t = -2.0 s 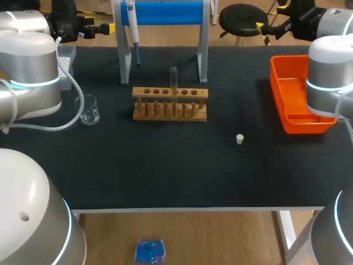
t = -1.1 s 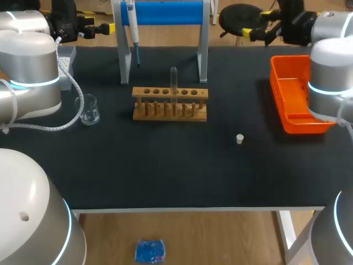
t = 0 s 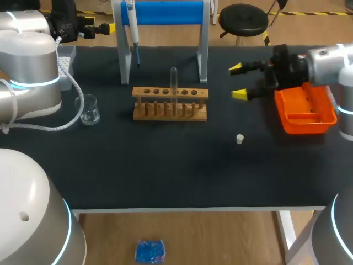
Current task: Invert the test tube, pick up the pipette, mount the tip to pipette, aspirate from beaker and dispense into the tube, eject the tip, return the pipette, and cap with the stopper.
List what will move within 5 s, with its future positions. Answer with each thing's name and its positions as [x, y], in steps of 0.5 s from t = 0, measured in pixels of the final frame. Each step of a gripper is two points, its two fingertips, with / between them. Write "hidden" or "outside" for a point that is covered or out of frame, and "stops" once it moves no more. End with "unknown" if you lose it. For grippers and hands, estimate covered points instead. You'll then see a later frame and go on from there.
robot's left gripper: [95, 20]/[113, 25] [95, 20]/[113, 25] [95, 20]/[113, 25] [108, 27]/[125, 35] [132, 67]/[151, 79] [136, 72]/[155, 88] [137, 74]/[152, 90] stops
robot's right gripper: [231, 93]/[228, 74] [208, 95]/[207, 74] [202, 96]/[202, 75] [202, 96]/[202, 75] [202, 96]/[202, 75] [202, 96]/[202, 75] [202, 96]/[202, 75] [202, 96]/[202, 75] [185, 98]/[183, 77] [172, 86]/[171, 67] [167, 87]/[164, 69]

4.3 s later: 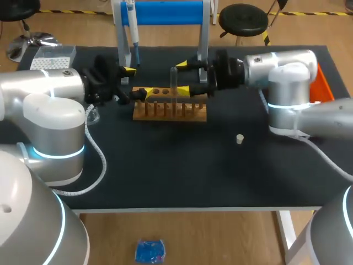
clear glass test tube: [174, 91] [174, 91] [174, 91] [174, 90] [174, 90] [174, 87] [173, 84] [174, 81] [174, 80] [175, 78] [176, 76]
robot's right gripper: [175, 90]/[174, 70] [168, 86]/[165, 68] [165, 87]/[162, 73] [164, 84]/[163, 77] [165, 83]/[164, 79] [164, 81]/[163, 77] [163, 77]/[163, 73] [164, 74]/[164, 70] [164, 71]/[164, 67] [165, 69]/[165, 65] [166, 65]/[166, 61]

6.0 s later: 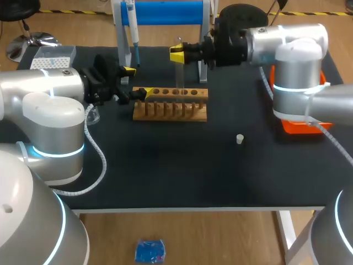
clear glass test tube: [180, 70] [180, 73] [180, 78] [186, 78] [192, 79] stops
robot's left gripper: [136, 72]/[152, 89] [136, 72]/[152, 89] [136, 72]/[152, 89] [136, 72]/[152, 89] [136, 72]/[152, 89] [136, 72]/[152, 89] [136, 72]/[152, 89] [136, 72]/[152, 89] [138, 69]/[152, 90] [136, 72]/[148, 98] [147, 76]/[157, 105]
robot's right gripper: [168, 56]/[168, 52] [167, 54]/[167, 53] [168, 55]/[169, 57] [176, 58]/[176, 62] [180, 57]/[180, 62] [179, 61]/[179, 66] stops

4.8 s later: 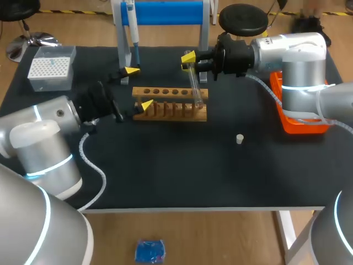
robot's left gripper: [140, 72]/[152, 99] [152, 69]/[158, 100] [162, 77]/[168, 102] [160, 75]/[168, 99] [172, 76]/[172, 99] [183, 74]/[181, 97] [200, 73]/[195, 98] [206, 73]/[204, 98] [204, 78]/[202, 95] [203, 78]/[201, 92] [202, 82]/[201, 87]

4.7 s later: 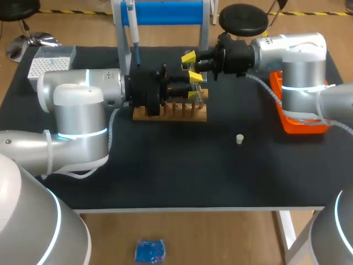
clear glass test tube: [194, 79] [194, 79] [194, 79] [194, 79] [194, 79] [194, 79] [194, 79] [193, 75] [191, 70] [190, 62] [190, 52]
robot's left gripper: [202, 81]/[201, 89] [202, 82]/[201, 87] [202, 82]/[201, 87] [202, 82]/[201, 87] [202, 82]/[201, 87] [202, 82]/[201, 87] [202, 82]/[201, 87] [202, 82]/[201, 87] [202, 82]/[201, 87] [202, 53]/[201, 60] [202, 47]/[202, 54]
robot's right gripper: [180, 61]/[180, 66] [180, 59]/[180, 69] [180, 52]/[180, 75] [205, 49]/[203, 63] [213, 62]/[212, 61] [215, 83]/[215, 68] [218, 89]/[212, 66] stops

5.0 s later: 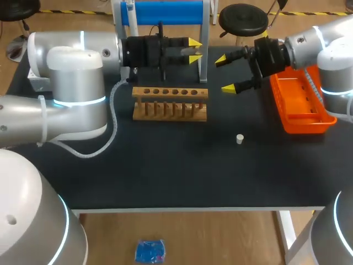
clear glass test tube: [190, 52] [189, 51] [184, 47] [182, 51] [179, 54] [178, 59] [177, 64] [176, 67] [175, 69] [175, 72] [175, 74]
robot's left gripper: [202, 47]/[202, 54] [201, 46]/[201, 54] [191, 39]/[192, 46] [187, 41]/[188, 46] [184, 45]/[186, 49] [182, 49]/[183, 53] [181, 54]/[183, 58] [180, 57]/[182, 61] [180, 58]/[181, 62] [181, 59]/[182, 63] [180, 64]/[181, 68]

